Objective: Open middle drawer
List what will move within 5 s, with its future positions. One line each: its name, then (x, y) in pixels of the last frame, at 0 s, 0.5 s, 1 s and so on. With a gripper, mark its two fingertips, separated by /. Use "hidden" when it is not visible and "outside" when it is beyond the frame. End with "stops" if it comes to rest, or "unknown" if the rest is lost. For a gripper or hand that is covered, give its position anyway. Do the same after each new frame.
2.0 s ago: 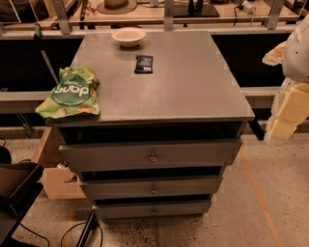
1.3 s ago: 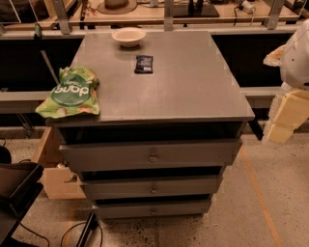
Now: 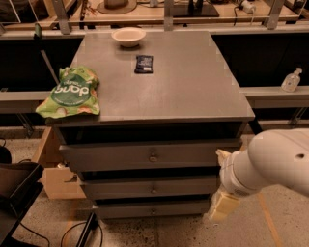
white robot gripper with yellow fingers: (217, 151)/(211, 220) (212, 153)/(203, 219) (210, 152)/(199, 218) (202, 161)/(191, 223) (191, 171)/(182, 229) (180, 170)/(174, 223) (177, 170)/(172, 221) (175, 171)/(173, 221) (172, 174)/(174, 223) (171, 172)/(173, 220) (170, 174)/(172, 216)

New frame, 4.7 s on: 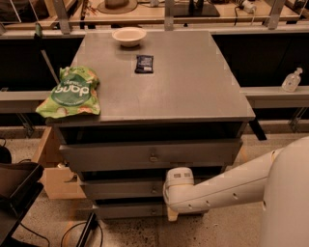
white robot gripper with yellow fingers: (170, 172)/(172, 220) (170, 175)/(171, 214) (170, 178)/(171, 205) (170, 182)/(170, 197) (170, 183)/(170, 197) (170, 183)/(170, 196) (170, 184)/(170, 196) (170, 184)/(170, 196) (170, 184)/(170, 196) (170, 184)/(170, 196) (170, 182)/(171, 200)

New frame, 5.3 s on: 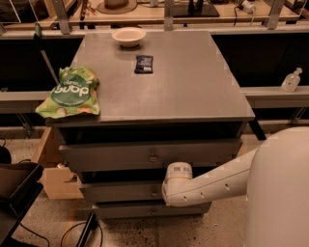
gray wooden drawer with round knob: (153, 188) (153, 188) (153, 188) (153, 188) (153, 188) (153, 190) (153, 190) (153, 192) (153, 194) stops
white robot gripper with yellow fingers: (170, 180)/(171, 205) (170, 175)/(172, 218) (170, 176)/(171, 214) (170, 180)/(170, 201) (169, 183)/(170, 193) (170, 186)/(170, 195) (170, 186)/(170, 195) (171, 189)/(171, 197) (171, 192)/(172, 199) stops

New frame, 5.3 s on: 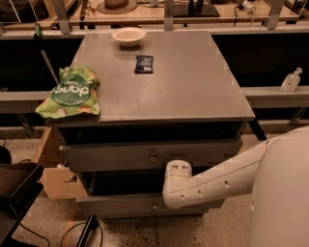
gray wooden drawer with round knob: (153, 195) (153, 195) (153, 195) (153, 195) (153, 195) (153, 195) (153, 197) (153, 200) stops
white robot gripper with yellow fingers: (171, 194)/(172, 201) (172, 190)/(173, 208) (172, 183)/(175, 219) (173, 178)/(175, 228) (174, 181)/(174, 223) (174, 191)/(174, 211) (175, 198)/(176, 209) (177, 205)/(178, 212) (178, 209)/(178, 215) (179, 210)/(179, 216) (182, 208)/(182, 214)

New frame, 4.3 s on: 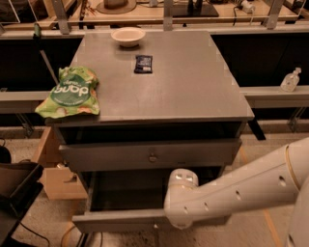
gray wooden drawer with round knob: (153, 202) (153, 202) (153, 202) (153, 202) (153, 202) (153, 202) (153, 204) (154, 206) (154, 210) (154, 212) (154, 215)
white robot gripper with yellow fingers: (178, 210)/(179, 217) (181, 209)/(181, 215) (183, 207)/(183, 213) (186, 205)/(186, 210) (187, 202)/(187, 206) (185, 204)/(185, 208) (184, 208)/(184, 212) (184, 214)/(184, 218) (185, 220)/(186, 225) (186, 224)/(187, 229) (187, 229)/(188, 234)

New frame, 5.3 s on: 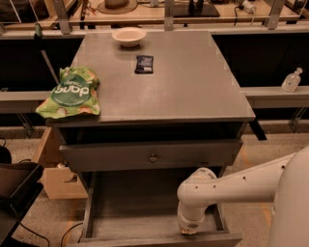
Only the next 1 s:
gray wooden drawer with round knob: (154, 215) (155, 216) (155, 221)
white robot gripper with yellow fingers: (187, 229)/(188, 234) (188, 230)/(189, 237) (188, 225)/(189, 241)

